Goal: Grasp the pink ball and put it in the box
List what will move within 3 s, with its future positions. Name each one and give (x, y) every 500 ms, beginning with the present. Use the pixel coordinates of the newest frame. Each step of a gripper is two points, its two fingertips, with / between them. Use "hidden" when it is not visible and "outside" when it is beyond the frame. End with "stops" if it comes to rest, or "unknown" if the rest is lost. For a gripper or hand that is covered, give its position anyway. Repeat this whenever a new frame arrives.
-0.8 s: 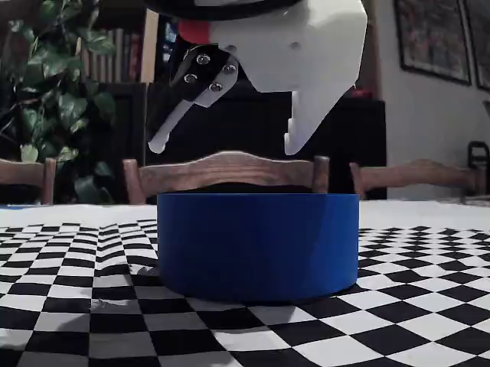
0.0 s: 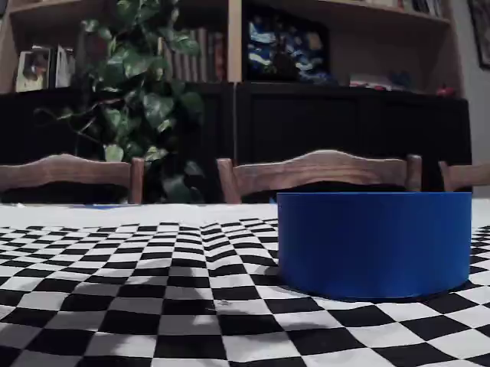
white robot gripper: outside outside outside (288, 207)/(289, 210) (289, 229)/(289, 233) stops

